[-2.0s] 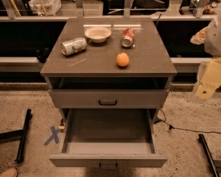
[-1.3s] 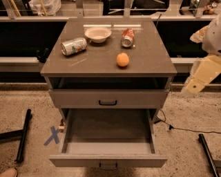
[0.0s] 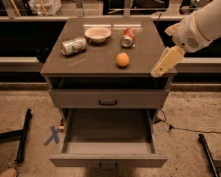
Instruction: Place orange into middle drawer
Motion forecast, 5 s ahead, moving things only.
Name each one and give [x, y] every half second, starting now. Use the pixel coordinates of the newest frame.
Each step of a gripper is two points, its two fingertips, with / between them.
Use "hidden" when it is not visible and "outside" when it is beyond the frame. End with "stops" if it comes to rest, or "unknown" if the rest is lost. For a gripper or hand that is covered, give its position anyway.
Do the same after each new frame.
orange: [123, 59] [123, 59] [123, 59] [123, 59] [123, 59] [123, 59] [121, 62] [121, 61] [126, 58] [132, 68] [131, 75]
robot gripper with yellow fingers: [153, 75]/[166, 31] [144, 75]/[155, 36] [134, 74]/[144, 40] [125, 75]/[134, 44] [119, 76]/[127, 47] [117, 76]/[125, 50] [116, 72]/[120, 56] [116, 68]/[119, 56] [121, 65]/[123, 52] [126, 75]/[129, 63] [125, 82]/[128, 69]

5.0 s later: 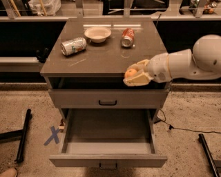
orange: [131, 75] [129, 90] [126, 106] [126, 109] [125, 115] [126, 120] [126, 123] [124, 125] [123, 127] [123, 129] [123, 129]
robot gripper with yellow fingers: [125, 82]/[128, 69] [123, 96]/[126, 85] [121, 111]/[125, 100] [120, 114]/[124, 103] [120, 120]/[124, 109] [120, 125]/[124, 115] [120, 127]/[125, 118] [119, 130]/[124, 120] [119, 131]/[123, 123] [118, 133]/[122, 125] [118, 132]/[122, 125]

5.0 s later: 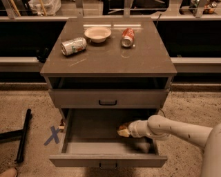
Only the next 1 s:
robot gripper with yellow fingers: [118, 132]/[122, 125] [113, 135]/[127, 119] [115, 136]/[133, 117]

